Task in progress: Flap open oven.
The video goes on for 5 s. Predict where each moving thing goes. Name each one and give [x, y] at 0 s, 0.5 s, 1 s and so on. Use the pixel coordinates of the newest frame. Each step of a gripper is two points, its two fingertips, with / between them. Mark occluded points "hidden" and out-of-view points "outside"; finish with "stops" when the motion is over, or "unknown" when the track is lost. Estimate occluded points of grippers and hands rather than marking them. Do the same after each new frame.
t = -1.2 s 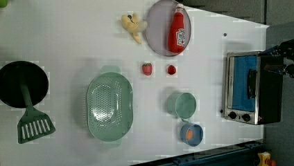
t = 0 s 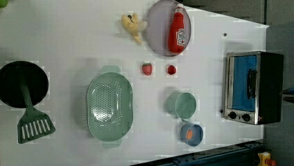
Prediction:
blue oven door with black handle: [243, 83] [243, 83] [243, 83] [243, 83] [243, 83] [243, 83] [243, 83] [240, 83] [235, 83] [229, 83] [223, 83]
robot gripper: [283, 98]/[281, 92] [272, 96]/[269, 92] [264, 95]/[262, 92] [261, 94]/[259, 91] [258, 93]/[257, 90] [253, 90]/[253, 88] [251, 87]/[251, 84] [245, 86]/[245, 83] [234, 85]/[234, 82] [224, 84]/[224, 81] [211, 83]/[211, 81]

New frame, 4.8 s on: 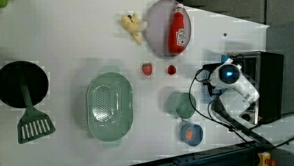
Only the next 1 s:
robot gripper: [216, 83]/[216, 81] [204, 83]/[204, 80] [206, 82]/[206, 79]

